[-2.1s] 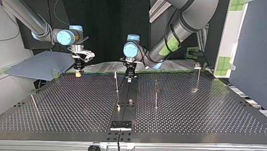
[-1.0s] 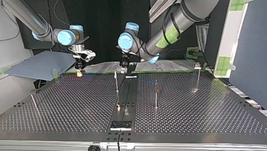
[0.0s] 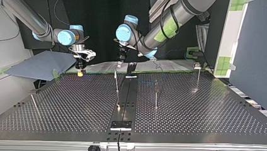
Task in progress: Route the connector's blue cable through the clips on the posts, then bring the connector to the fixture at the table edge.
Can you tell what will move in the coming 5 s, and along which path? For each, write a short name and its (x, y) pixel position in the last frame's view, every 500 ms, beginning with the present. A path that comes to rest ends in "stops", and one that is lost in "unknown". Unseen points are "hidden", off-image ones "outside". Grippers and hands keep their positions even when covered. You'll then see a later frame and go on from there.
blue cable: (133, 79) (133, 79) (133, 79) (133, 79) (133, 79) (133, 79) (132, 78) (130, 77) (125, 75) (119, 74) (114, 74)
small cable connector: (81, 75) (81, 75) (81, 75) (80, 74) (79, 74) (78, 75) (76, 75) (71, 78) (61, 81) (45, 83) (34, 85)
robot's left gripper: (120, 64) (120, 64) (124, 64) (128, 59) (135, 53) (139, 45) (145, 37) (150, 31) stops
robot's right gripper: (82, 73) (82, 73) (81, 73) (81, 72) (80, 72) (79, 73) (76, 72) (72, 76) (63, 79) (42, 82) (34, 83)

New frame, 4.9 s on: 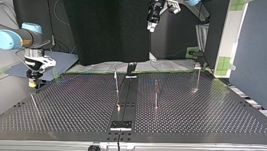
small cable connector: (34, 85) (33, 86) (33, 88) (32, 89) (30, 89) (31, 90) (33, 91) stops
robot's right gripper: (35, 83) (32, 83) (34, 85) (32, 87) (31, 87) (33, 88) (33, 89) stops

